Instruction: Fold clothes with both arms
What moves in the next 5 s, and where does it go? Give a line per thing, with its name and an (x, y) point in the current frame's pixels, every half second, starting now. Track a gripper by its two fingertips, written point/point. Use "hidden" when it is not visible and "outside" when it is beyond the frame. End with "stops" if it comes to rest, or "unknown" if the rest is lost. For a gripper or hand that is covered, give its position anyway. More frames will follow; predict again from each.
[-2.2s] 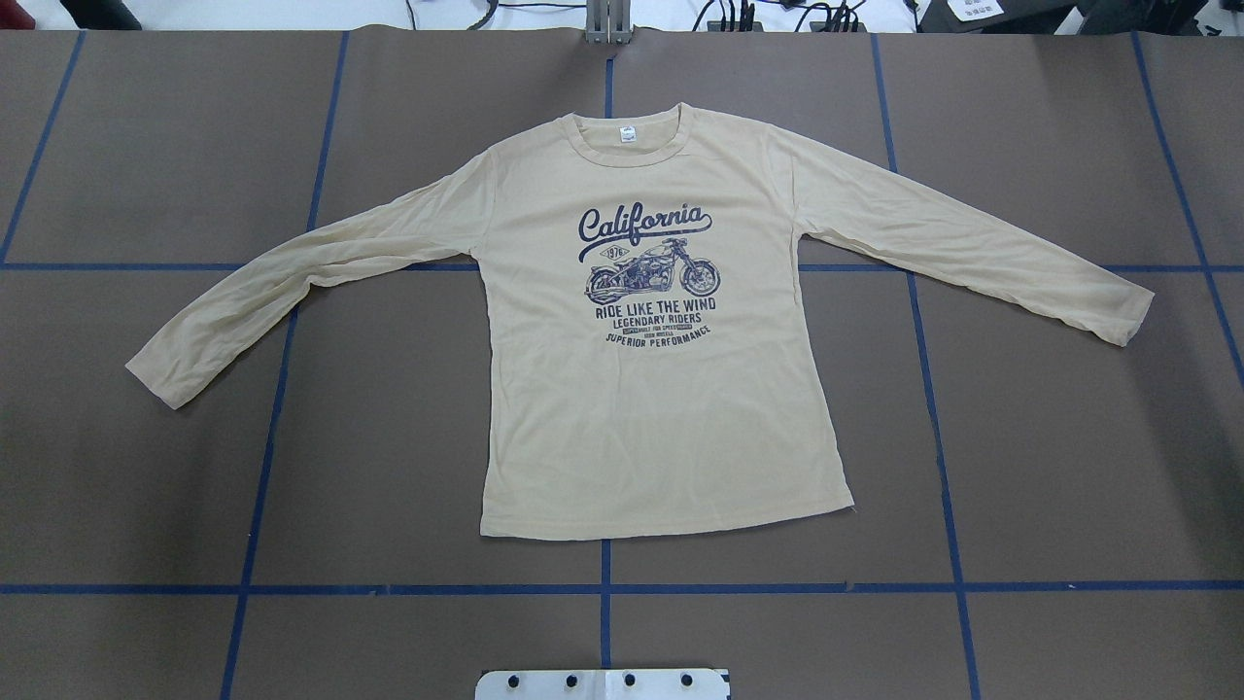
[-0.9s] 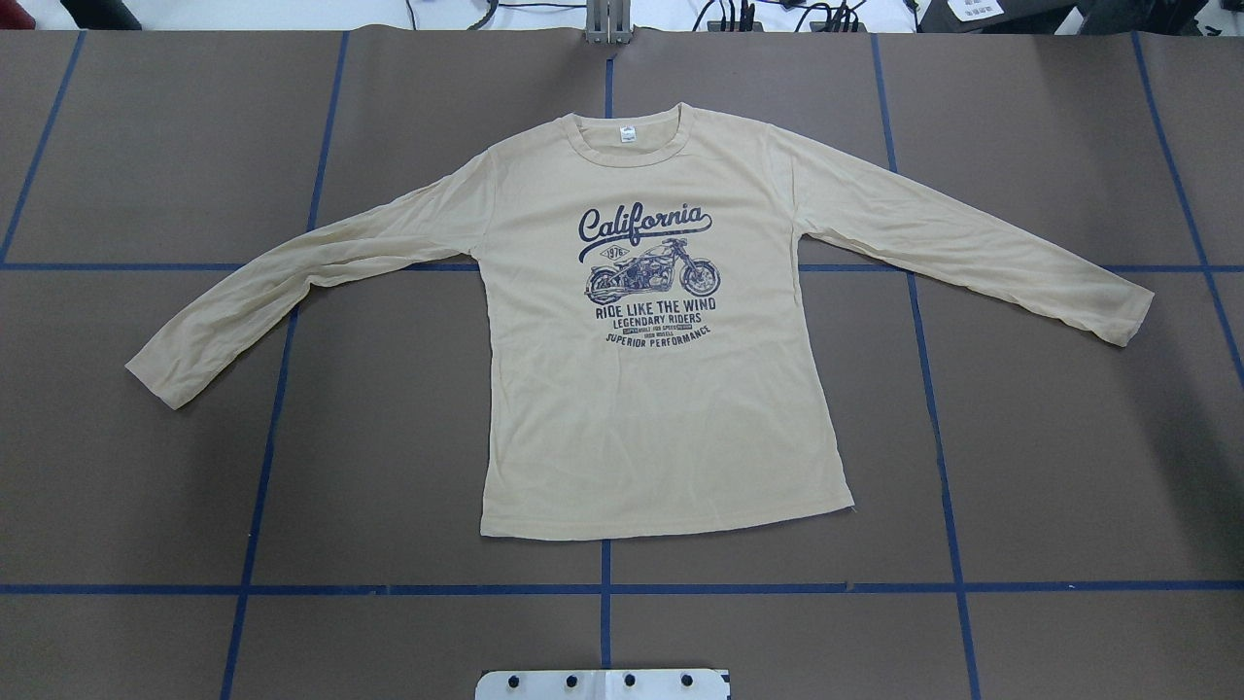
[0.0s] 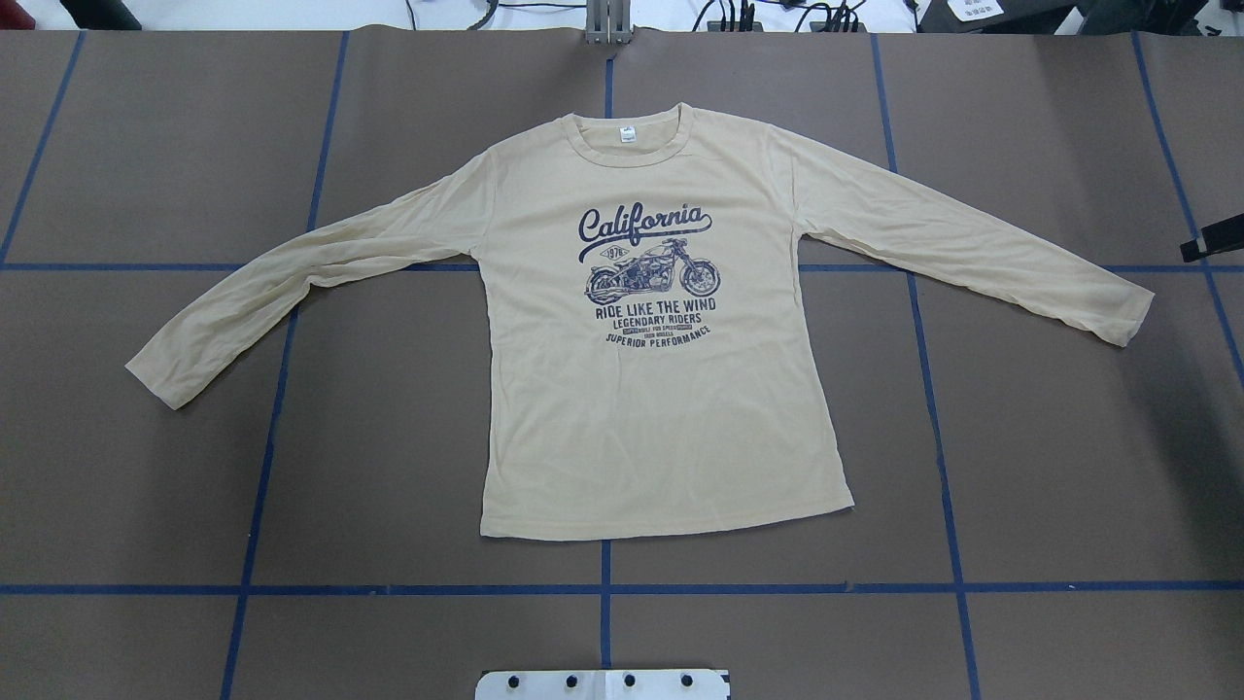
robot's right gripper: (1187, 254)/outside (1128, 277)/(1188, 278) (1111, 300)/(1171, 299) (1098, 315)/(1157, 312) (1100, 318)/(1160, 316) (1103, 319)/(1162, 317) (1110, 322)/(1149, 321) (1112, 323)/(1147, 322) (1111, 319)/(1135, 318) (1118, 307)/(1120, 307) (1097, 251)/(1098, 251)

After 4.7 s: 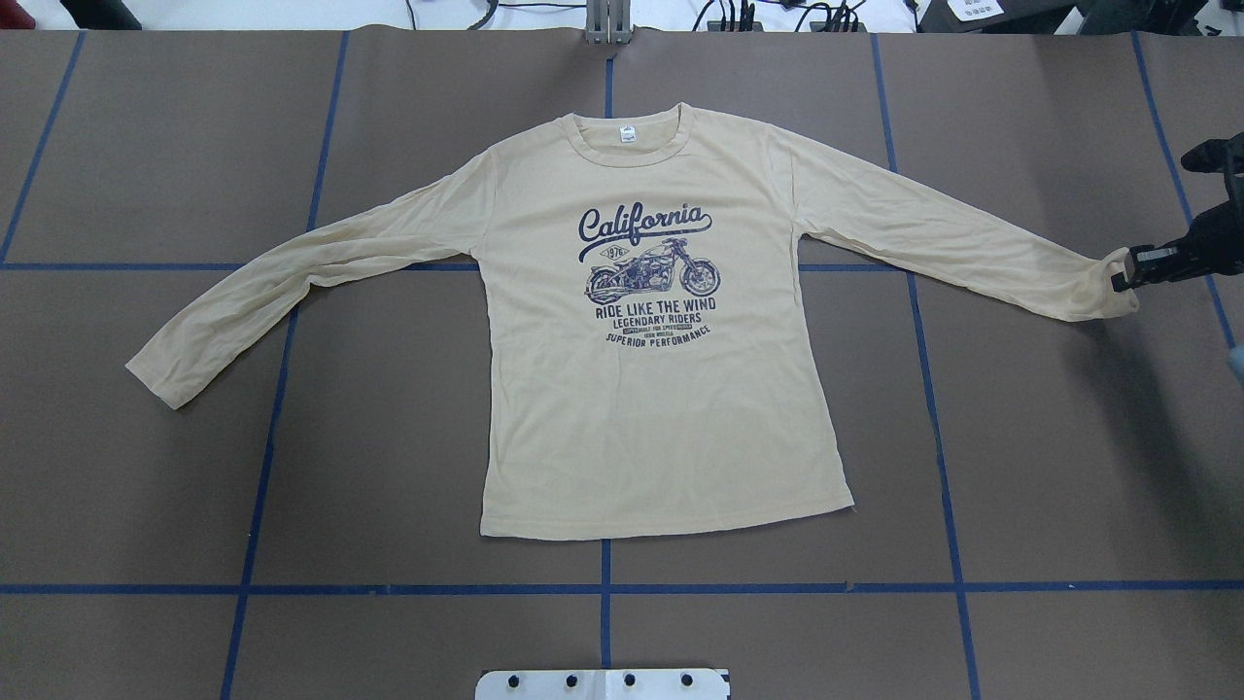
cream long-sleeve shirt: (649, 315) (640, 315) (631, 315) (621, 317) (611, 319) (602, 321) stops
robot's left gripper: outside outside outside outside outside outside outside outside outside outside (31, 213)/(99, 205)
robot's right gripper: (1114, 285)/(1116, 285) (1047, 211)/(1049, 212) (888, 169)/(889, 170) (765, 93)/(767, 94) (630, 41)/(632, 42) (543, 109)/(545, 110) (533, 182)/(535, 183) (514, 178)/(518, 179) (471, 130)/(493, 145) (466, 113)/(531, 156) (590, 122)/(661, 159)

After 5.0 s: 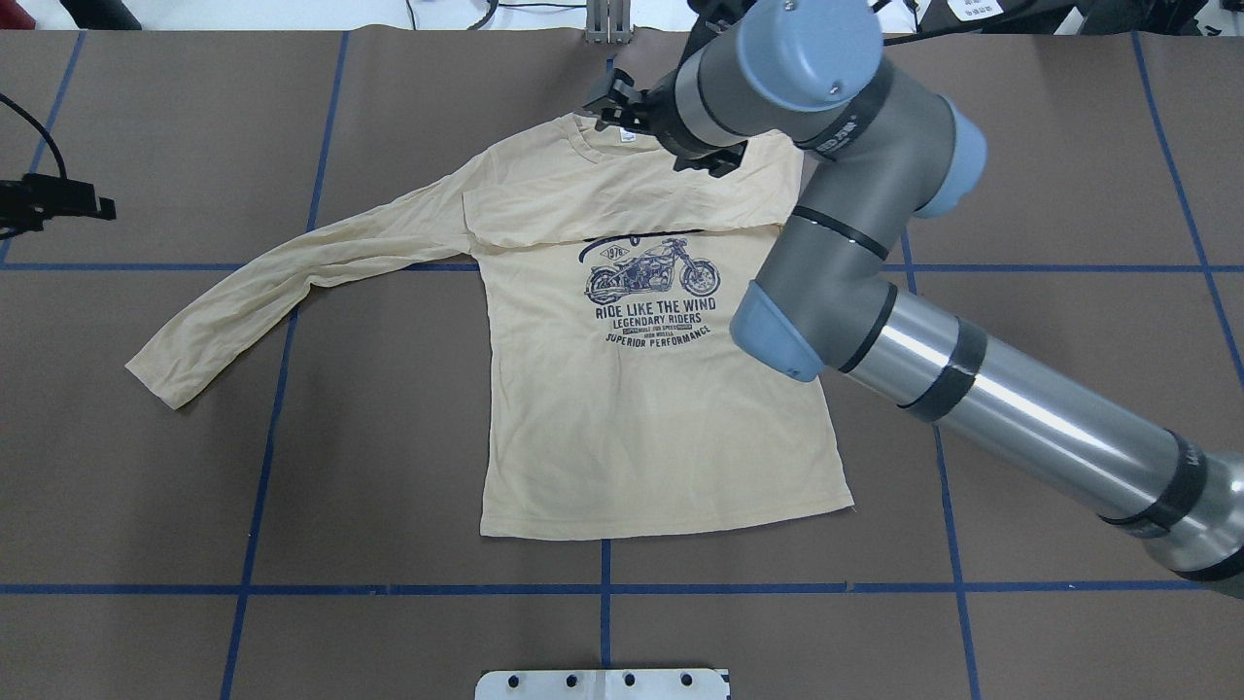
robot's left gripper: (39, 219)/(107, 210) (130, 314)/(200, 301) (112, 344)/(185, 332) (117, 359)/(191, 348) (125, 370)/(198, 359) (131, 371)/(196, 362) (135, 370)/(196, 362) (131, 372)/(193, 364) (127, 375)/(186, 367) (154, 370)/(172, 368) (178, 370)/(179, 369)
robot's right gripper: (600, 123)/(671, 160) (740, 151)/(817, 168) (773, 163)/(852, 174) stops

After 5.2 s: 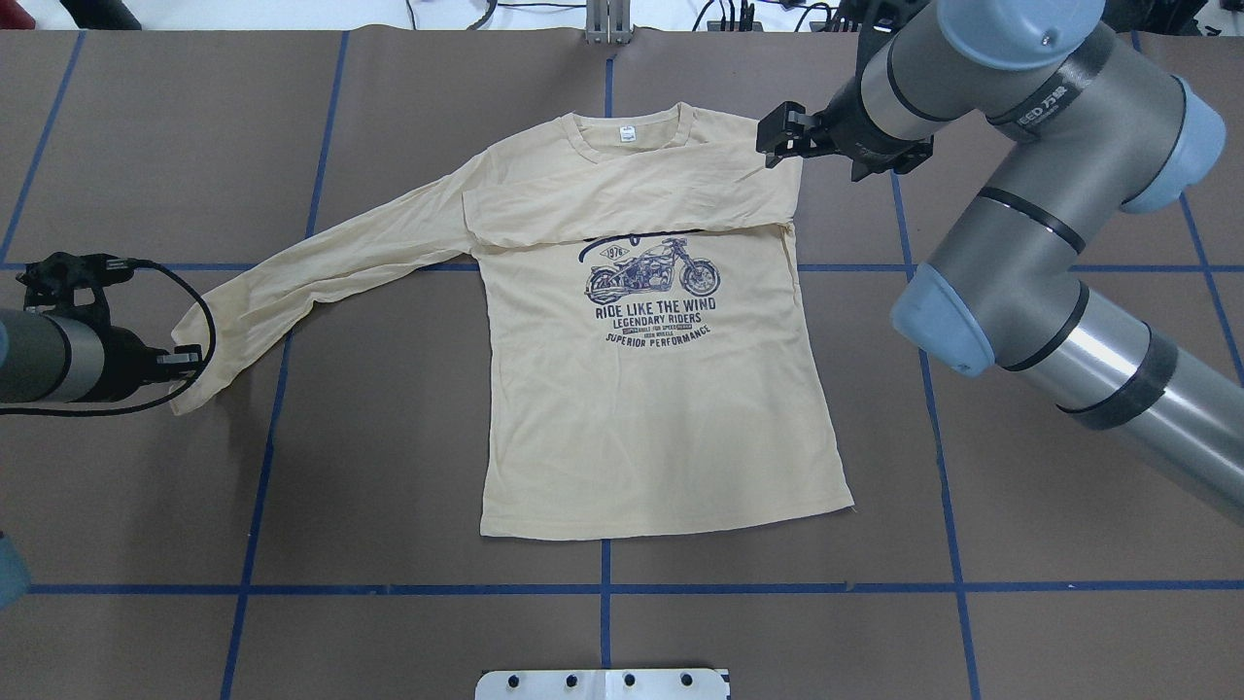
cream long-sleeve shirt: (604, 323) (614, 321) (625, 318) (636, 317) (648, 323) stops
robot's left gripper: (191, 370)/(192, 370) (243, 290)/(245, 289) (312, 149)/(314, 148) (410, 75)/(412, 73) (583, 70)/(584, 68) (674, 107)/(675, 105) (650, 96)/(651, 94) (691, 137)/(692, 135) (749, 217)/(750, 216) (743, 222)/(744, 221) (737, 232)/(760, 205)
robot's right gripper: (771, 161)/(849, 173) (788, 165)/(866, 178) (895, 204)/(973, 211) (956, 233)/(1038, 234) stops

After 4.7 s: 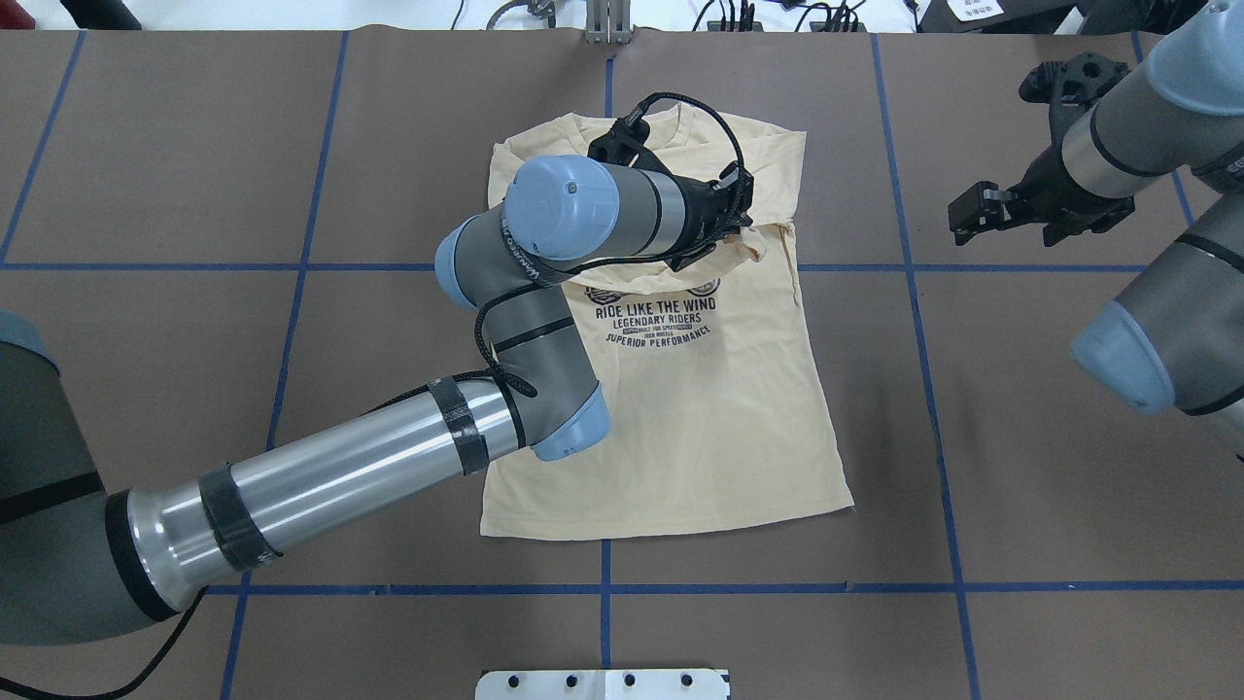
robot's left gripper: (742, 222)/(745, 219) (728, 241)/(770, 194) (695, 252)/(747, 197) (584, 283)/(642, 237) (497, 322)/(555, 282) (473, 351)/(528, 316) (474, 373)/(530, 340) (478, 374)/(533, 342) stops
robot's right gripper: (960, 238)/(1041, 239) (959, 239)/(1040, 240) (952, 237)/(1032, 238) (920, 250)/(999, 260) (871, 325)/(941, 338) (807, 428)/(873, 439) (792, 467)/(858, 478) (799, 469)/(865, 480) (802, 470)/(864, 480) (799, 478)/(859, 487) (801, 480)/(854, 489)

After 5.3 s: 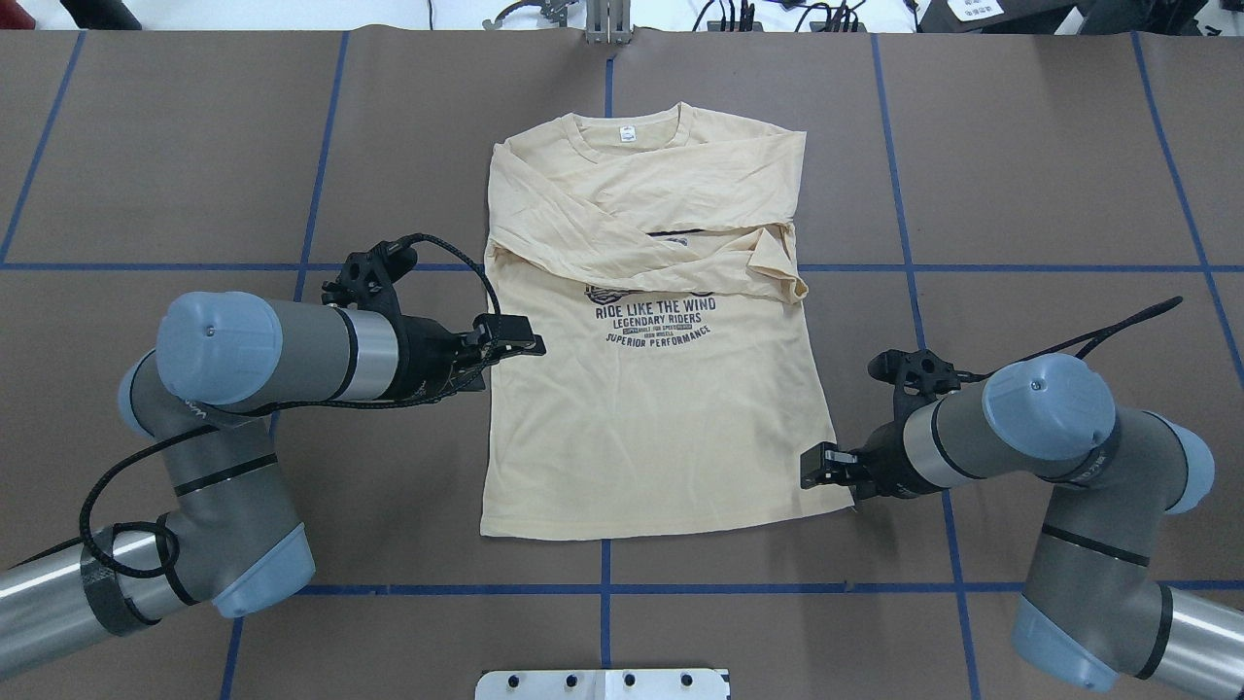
robot's left gripper: (486, 379)/(541, 346) (486, 379)/(542, 346) (486, 379)/(541, 347) (483, 383)/(539, 350) (494, 449)/(557, 414) (487, 474)/(553, 444) (473, 485)/(541, 464) (477, 509)/(544, 490) (477, 511)/(540, 494) stops
robot's right gripper: (803, 481)/(855, 490) (807, 482)/(851, 490) (823, 489)/(826, 489) (821, 491)/(822, 491) (819, 489)/(820, 489) (818, 489)/(820, 489) (816, 486)/(817, 487) stops

